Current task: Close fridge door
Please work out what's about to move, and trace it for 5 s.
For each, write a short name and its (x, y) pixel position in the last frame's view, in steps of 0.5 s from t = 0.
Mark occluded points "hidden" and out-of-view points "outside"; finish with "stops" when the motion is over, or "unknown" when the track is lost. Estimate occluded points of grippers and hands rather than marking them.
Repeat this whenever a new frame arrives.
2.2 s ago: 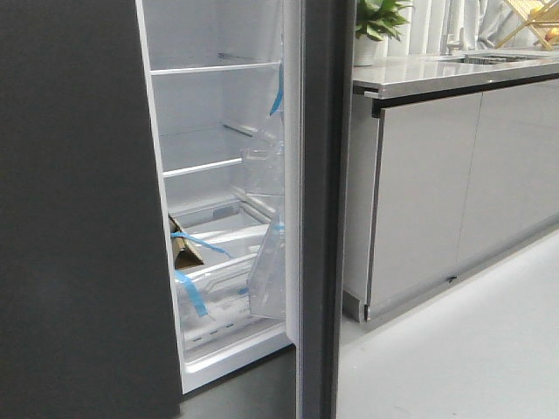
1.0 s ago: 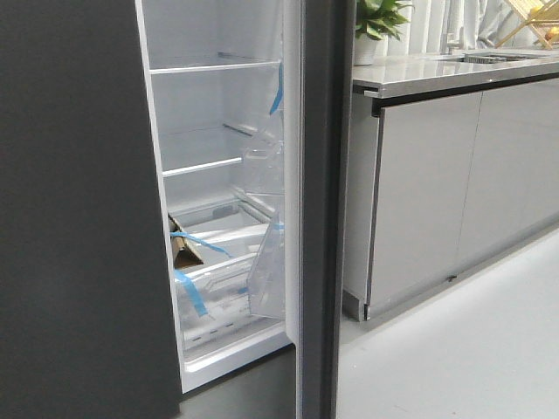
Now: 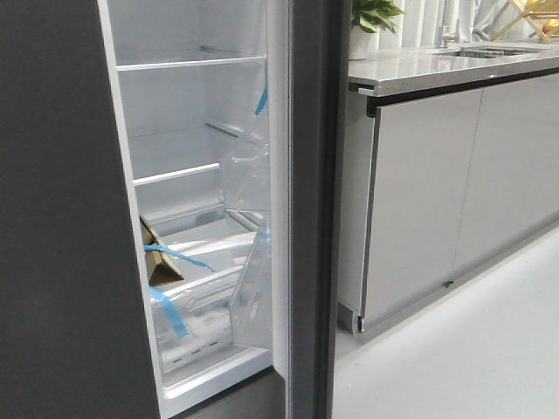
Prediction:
dark gray fridge door: (296, 208) (310, 209) (349, 209) (387, 210) (420, 211) (444, 212) (455, 213) stops

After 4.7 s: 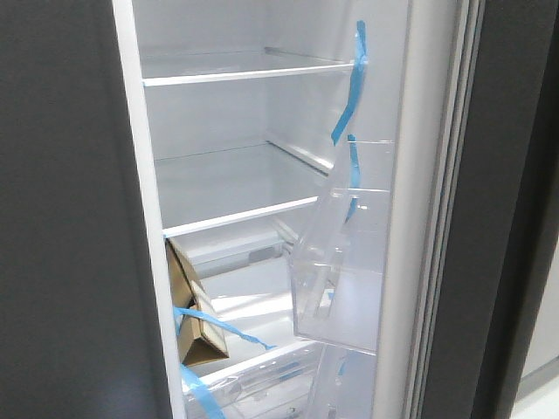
dark gray fridge door: (456, 213) (451, 213) (411, 209) (339, 203) (299, 203) (273, 203) (260, 203) stops

